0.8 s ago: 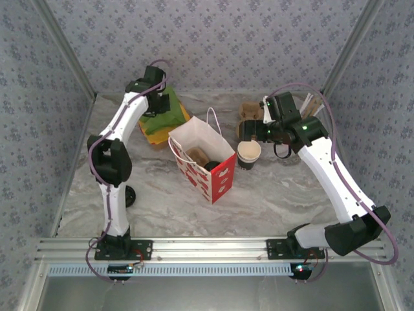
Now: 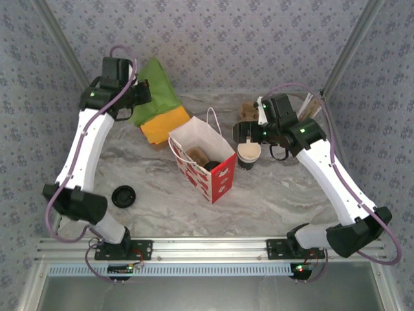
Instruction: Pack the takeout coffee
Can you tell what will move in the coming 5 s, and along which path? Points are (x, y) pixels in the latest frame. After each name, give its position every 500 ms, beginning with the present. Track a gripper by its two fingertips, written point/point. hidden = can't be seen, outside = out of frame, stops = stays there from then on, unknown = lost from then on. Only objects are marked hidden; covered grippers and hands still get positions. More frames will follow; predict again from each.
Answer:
green napkin: (154, 94) (179, 100) (203, 106) (209, 115) (206, 125) (207, 140) (208, 147) stops
robot's left gripper: (147, 93)/(147, 93) (172, 95)/(172, 95) (196, 102)/(196, 102) (198, 119)/(198, 119) (200, 128)/(200, 129) (192, 133)/(201, 139) (188, 120)/(203, 129) (188, 121)/(209, 130) (209, 133)/(210, 133) (214, 137)/(215, 138) (209, 147)/(209, 147)
robot's right gripper: (237, 133)/(262, 132) (236, 136)/(261, 135) (241, 138)/(266, 138) (243, 139)/(269, 139) (243, 140)/(269, 139) (243, 140)/(269, 140) (243, 139)/(269, 139) (243, 139)/(268, 139) (244, 141)/(269, 142) stops

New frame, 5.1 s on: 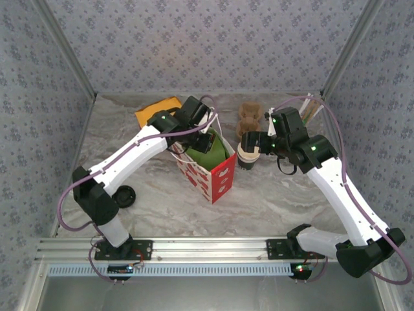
green napkin: (207, 150) (207, 138) (216, 130) (222, 127) (226, 127) stops
red and white paper bag: (203, 160) (210, 146) (217, 139) (223, 136) (228, 135) stops
robot's left gripper: (209, 146)/(210, 146) (208, 130)/(215, 133) (208, 130)/(214, 132) (208, 130)/(214, 132) (203, 127)/(216, 130) (178, 118)/(203, 123) (146, 133)/(172, 132) (112, 165)/(137, 160) (101, 173)/(124, 166) (112, 153)/(134, 149) (116, 150)/(138, 147)
robot's right gripper: (246, 141)/(271, 142) (246, 141)/(271, 142) (238, 146)/(261, 147) (234, 144)/(257, 145) (238, 141)/(262, 142) (247, 136)/(272, 138) (258, 141)/(283, 145) (278, 161)/(305, 165) (290, 163)/(314, 170) (283, 152)/(306, 156) (280, 149)/(303, 152)

